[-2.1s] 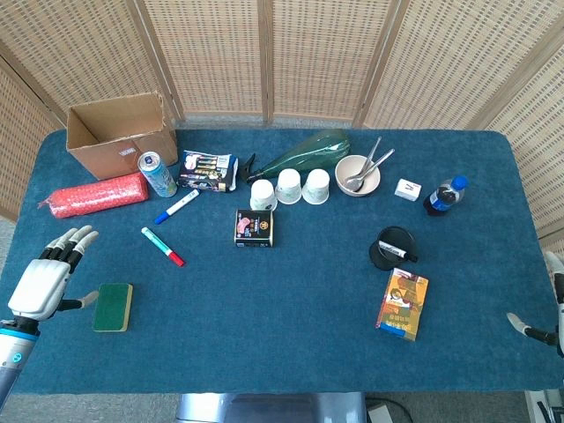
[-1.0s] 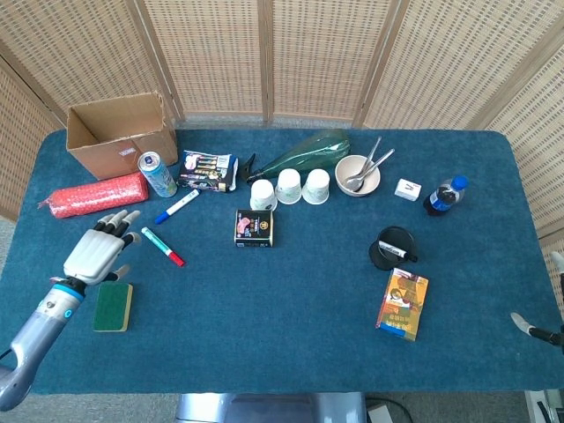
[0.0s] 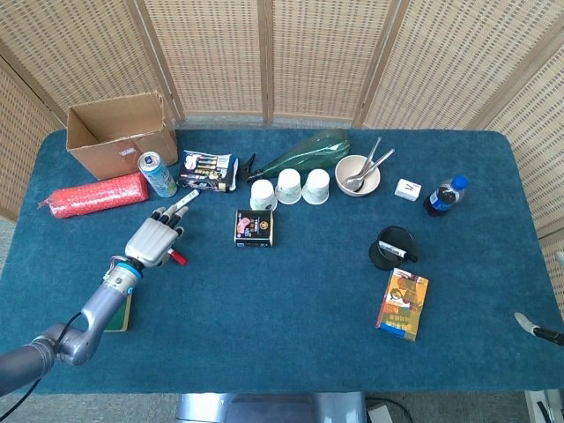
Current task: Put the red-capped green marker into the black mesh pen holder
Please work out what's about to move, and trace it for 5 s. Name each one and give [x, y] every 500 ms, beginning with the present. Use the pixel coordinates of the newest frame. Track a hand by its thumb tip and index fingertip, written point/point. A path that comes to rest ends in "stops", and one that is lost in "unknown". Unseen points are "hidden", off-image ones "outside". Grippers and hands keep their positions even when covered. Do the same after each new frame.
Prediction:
red-capped green marker: [165, 246] [166, 247] [166, 248] [165, 247] [158, 246] [153, 244] [156, 240] [162, 238] [159, 236] [152, 234] [148, 233]
left robot hand: [169, 252]/[182, 231] [175, 256]/[189, 234] [175, 256]/[188, 238] [173, 255]/[185, 237] [167, 253]/[173, 239] [163, 251]/[163, 240] [168, 248]/[166, 237] [173, 246]/[172, 235] [169, 244]/[167, 234] [163, 241]/[159, 231] [159, 239]/[155, 229]
right robot hand: [516, 314]/[556, 253] [515, 314]/[556, 253] [514, 314]/[554, 253] [513, 314]/[553, 254] [505, 315]/[542, 255] [484, 309]/[514, 251] [454, 289]/[476, 239] [427, 277]/[445, 233] [412, 269]/[430, 224] [393, 263]/[411, 217] [377, 259]/[393, 219]

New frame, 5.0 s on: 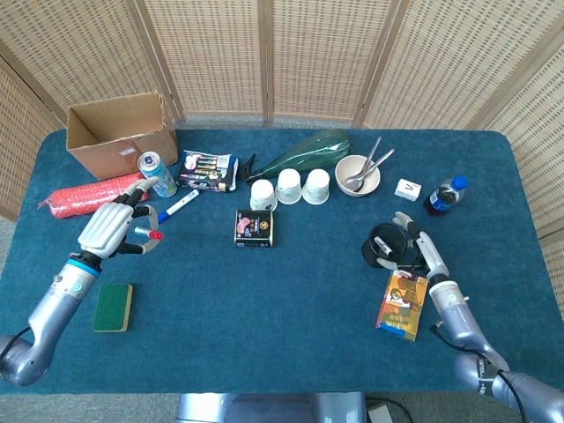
red-capped green marker: [148, 233] [144, 230] [144, 230] [144, 229] [145, 229] [145, 229] [143, 229] [143, 229] [145, 230] [152, 229] [172, 234]
black mesh pen holder: [385, 245] [379, 248] [366, 250] [344, 254] [297, 271] [268, 275] [240, 284] [235, 283] [242, 281] stops
black-capped white marker: [387, 249] [379, 248] [356, 236] [331, 246] [289, 273] [259, 278] [232, 287] [225, 284] [240, 286] [246, 288] [247, 288]
left robot hand: [159, 239]/[155, 229] [155, 236]/[152, 226] [155, 236]/[151, 226] [154, 236]/[151, 226] [155, 235]/[151, 226] [154, 235]/[150, 226] [152, 235]/[148, 226] [153, 235]/[149, 226] [155, 235]/[150, 226] [161, 236]/[157, 226] [180, 241]/[176, 230]
right robot hand: [377, 259]/[393, 219] [378, 262]/[389, 227] [368, 262]/[380, 228] [347, 268]/[357, 231] [302, 287]/[307, 246] [272, 290]/[277, 251] [245, 299]/[250, 260] [238, 298]/[243, 260] [249, 298]/[255, 241] [296, 291]/[303, 227] [378, 290]/[394, 227]

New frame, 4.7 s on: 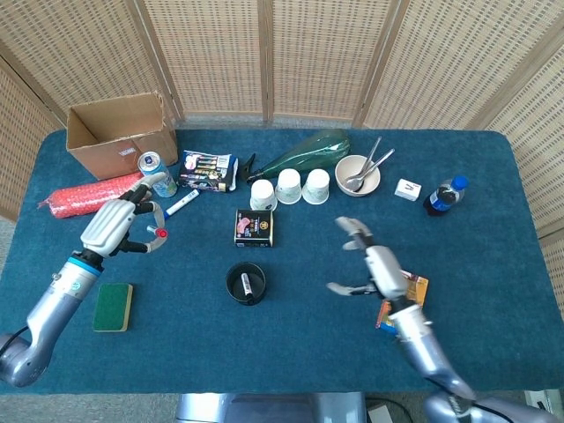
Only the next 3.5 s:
red-capped green marker: [157, 231] [182, 236] [218, 250] [254, 270] [261, 279] [254, 280] [247, 275] [247, 275]
left robot hand: [165, 237]/[161, 227] [190, 243]/[187, 232] [225, 257]/[222, 245] [261, 277]/[258, 263] [269, 284]/[270, 268] [259, 286]/[268, 261] [212, 281]/[224, 251] [153, 278]/[163, 251]
right robot hand: [328, 285]/[337, 219] [412, 293]/[432, 232] [462, 298]/[490, 239] [465, 296]/[495, 238] [469, 294]/[502, 236] [470, 293]/[504, 236] [469, 295]/[502, 236] [467, 297]/[499, 237]

